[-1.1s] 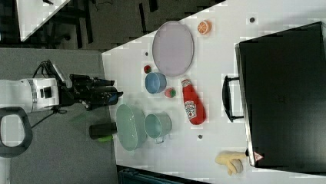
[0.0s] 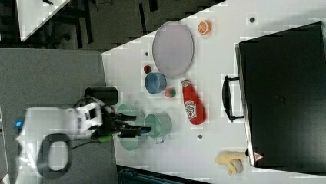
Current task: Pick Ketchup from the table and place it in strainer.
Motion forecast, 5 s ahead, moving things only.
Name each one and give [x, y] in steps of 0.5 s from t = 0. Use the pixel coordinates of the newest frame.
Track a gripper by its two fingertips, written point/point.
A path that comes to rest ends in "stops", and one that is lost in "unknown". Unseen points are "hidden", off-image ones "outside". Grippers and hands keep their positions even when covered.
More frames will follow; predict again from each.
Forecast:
red ketchup bottle: [193, 102] [193, 102] [193, 102] [192, 101] [190, 100] [184, 100] [164, 102] [127, 103] [115, 110] [117, 120] [120, 129]
black robot gripper: [136, 118]/[151, 129] [157, 113]/[167, 118] [177, 109]/[184, 111] [184, 108]/[190, 109] [188, 105]/[194, 106] [184, 104]/[190, 105] [163, 105]/[170, 106] [126, 106]/[133, 107] [115, 113]/[121, 114] [118, 123]/[123, 124] [120, 132]/[124, 132]

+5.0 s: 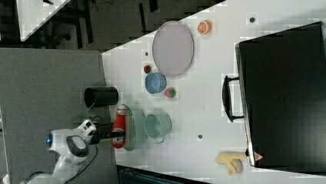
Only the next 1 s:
red ketchup bottle: [119, 129] [125, 130] [131, 131]
black robot gripper: [121, 133]/[125, 134] [108, 113]/[114, 118] [95, 94]/[103, 102]

